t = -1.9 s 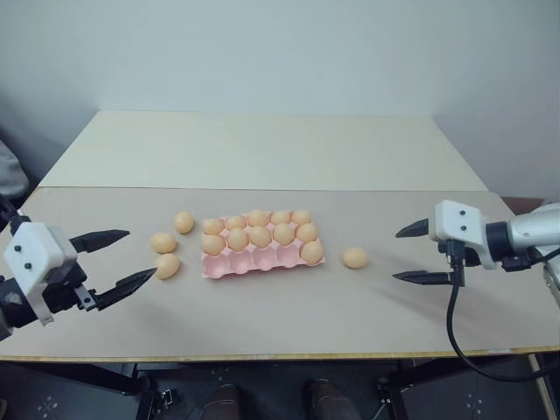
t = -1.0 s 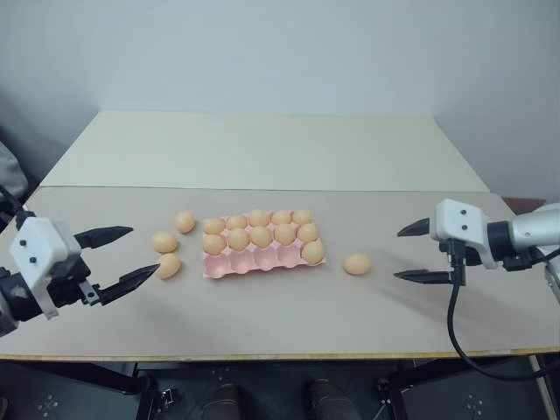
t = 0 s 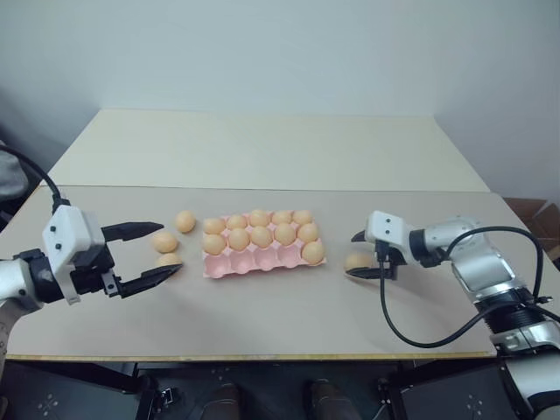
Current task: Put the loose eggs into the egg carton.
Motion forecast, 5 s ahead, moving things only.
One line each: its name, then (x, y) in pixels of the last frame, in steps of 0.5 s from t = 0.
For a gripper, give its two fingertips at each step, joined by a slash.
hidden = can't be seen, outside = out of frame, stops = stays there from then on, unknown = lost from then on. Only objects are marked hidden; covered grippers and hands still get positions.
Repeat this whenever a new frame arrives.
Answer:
brown egg: (359, 263) (337, 246) (315, 228) (296, 244) (290, 254) stops
brown egg: (167, 266) (167, 266) (167, 266) (167, 266) (167, 266) (167, 266) (167, 266) (169, 265) (192, 257) (219, 247) (247, 238)
brown egg: (164, 243) (164, 243) (164, 243) (164, 243) (164, 243) (164, 243) (164, 243) (166, 242) (169, 239) (172, 235) (174, 231)
left gripper: (165, 226)/(184, 264) (163, 227)/(182, 265) (161, 229)/(181, 266) (159, 232)/(179, 269) (155, 237)/(175, 274) (118, 255)/(146, 286) (134, 255)/(160, 278) (154, 257)/(179, 274) (184, 249)/(206, 265) (218, 237)/(235, 254) (252, 226)/(264, 244)
right gripper: (351, 241)/(345, 272) (330, 228)/(325, 254) (309, 216)/(305, 236) (289, 224)/(287, 253) (292, 216)/(291, 256) (349, 239)/(348, 282) (361, 244)/(359, 286) stops

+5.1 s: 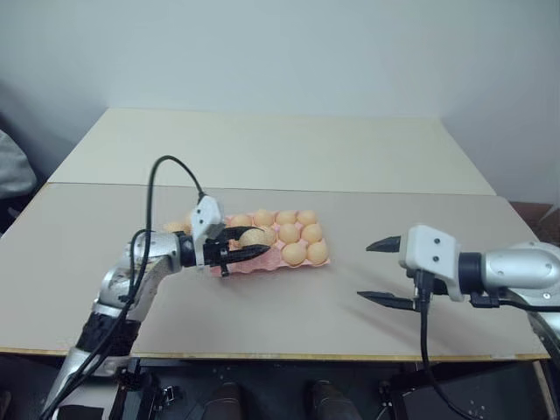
brown egg: (254, 240) (266, 254) (263, 257) (268, 256) stops
brown egg: (174, 231) (174, 231) hidden (172, 232) (173, 232) (175, 231) (173, 231) (174, 233) (164, 248) (239, 234) (242, 253)
left gripper: (261, 228)/(271, 247) (272, 228)/(281, 256) (214, 231)/(229, 260) (123, 241)/(152, 265) (117, 236)/(147, 257) (152, 219)/(177, 235) (173, 216)/(194, 230) (173, 222)/(194, 235) (174, 238)/(188, 252) (252, 223)/(260, 245) (255, 232)/(262, 260)

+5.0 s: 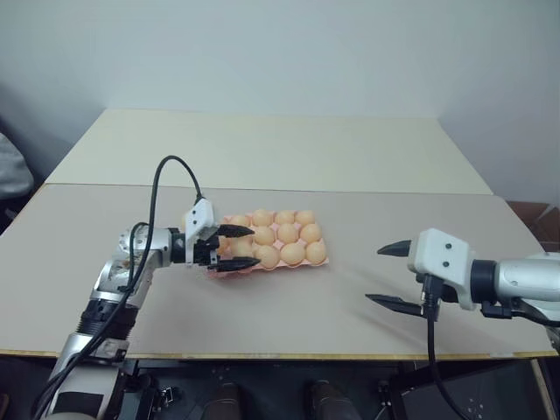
brown egg: (193, 220) (193, 220) (193, 220) (193, 220) (193, 220) (193, 220) (194, 220) (183, 220) (204, 234) (219, 248) (219, 264)
left gripper: (255, 232)/(262, 260) (191, 235)/(209, 264) (114, 241)/(144, 264) (136, 233)/(165, 253) (165, 220)/(191, 235) (179, 216)/(202, 231) (189, 216)/(208, 226) (178, 215)/(196, 224) (204, 226)/(219, 245) (218, 235)/(231, 261) (214, 227)/(228, 261)
right gripper: (376, 253)/(365, 295) (375, 247)/(364, 290) (372, 243)/(362, 286) (369, 243)/(361, 285) (369, 243)/(360, 285) (372, 241)/(362, 283) stops

